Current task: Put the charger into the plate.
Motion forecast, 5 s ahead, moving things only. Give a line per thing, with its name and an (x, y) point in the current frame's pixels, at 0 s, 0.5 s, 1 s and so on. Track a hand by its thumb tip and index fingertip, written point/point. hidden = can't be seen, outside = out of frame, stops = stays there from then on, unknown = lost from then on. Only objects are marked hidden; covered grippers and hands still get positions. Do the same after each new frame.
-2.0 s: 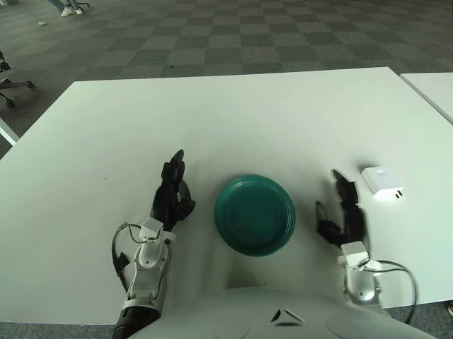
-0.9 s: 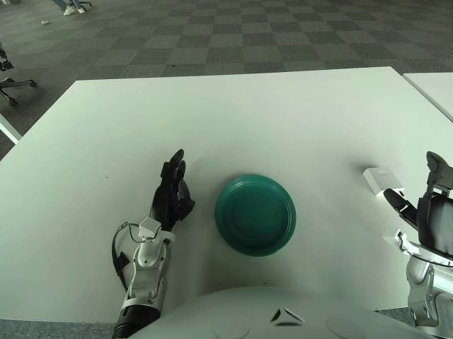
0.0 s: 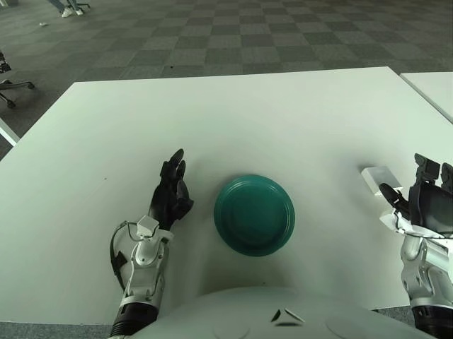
white charger: (382, 182) (382, 182) (382, 182) (382, 182) (382, 182) (382, 182) (382, 182) (384, 179) (383, 177) (382, 177) (375, 175)
left robot hand: (180, 180)/(182, 149) (180, 179)/(182, 148) (179, 178)/(181, 148) (178, 177)/(180, 147) (178, 177)/(180, 147) (178, 177)/(182, 147) (177, 178)/(180, 148) (175, 178)/(179, 148) (174, 178)/(178, 149) stops
right robot hand: (381, 184)/(415, 155) (367, 176)/(396, 145) (355, 170)/(382, 138) (347, 175)/(367, 141) (347, 179)/(366, 145) (350, 186)/(370, 154) (357, 187)/(377, 156) (366, 189)/(381, 157) (367, 190)/(379, 157) (367, 190)/(376, 157) (361, 192)/(366, 156)

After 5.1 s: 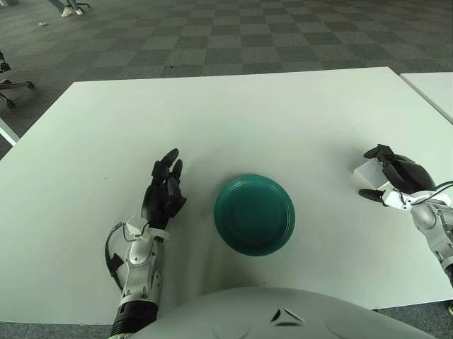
white charger: (374, 174) (369, 174) (364, 160) (333, 138) (290, 143) (270, 162) (261, 178) (261, 188) (261, 197) stops
left robot hand: (171, 178)/(177, 149) (171, 177)/(178, 149) (170, 178)/(178, 150) (173, 178)/(179, 149) (178, 176)/(184, 148) (184, 175)/(190, 147) (192, 175)/(196, 147) (193, 174)/(197, 146) stops
right robot hand: (359, 192)/(364, 156) (355, 191)/(359, 156) (351, 180)/(353, 141) (322, 162)/(320, 118) (284, 169)/(275, 125) (267, 187)/(252, 145) (262, 204)/(241, 163) (265, 215)/(239, 174) (269, 224)/(239, 183) stops

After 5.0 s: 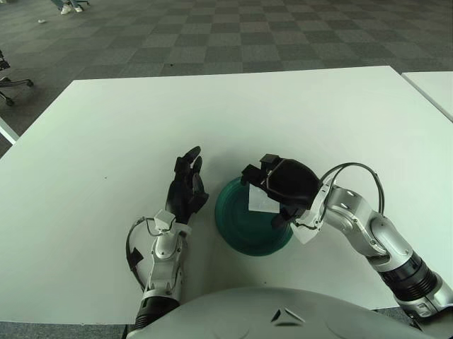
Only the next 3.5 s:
white charger: (265, 197) (261, 199) (258, 206) stops
left robot hand: (197, 174)/(200, 146) (198, 175)/(201, 148) (199, 177)/(201, 148) (198, 177)/(198, 148) (195, 180)/(195, 149) (195, 180)/(195, 150) (193, 182)/(195, 152) (191, 185)/(192, 154)
right robot hand: (273, 225)/(242, 183) (266, 222)/(236, 178) (259, 217)/(227, 165) (265, 212)/(236, 159) (290, 186)/(278, 137) (352, 175)/(345, 138) (348, 185)/(340, 158) (337, 192)/(328, 165)

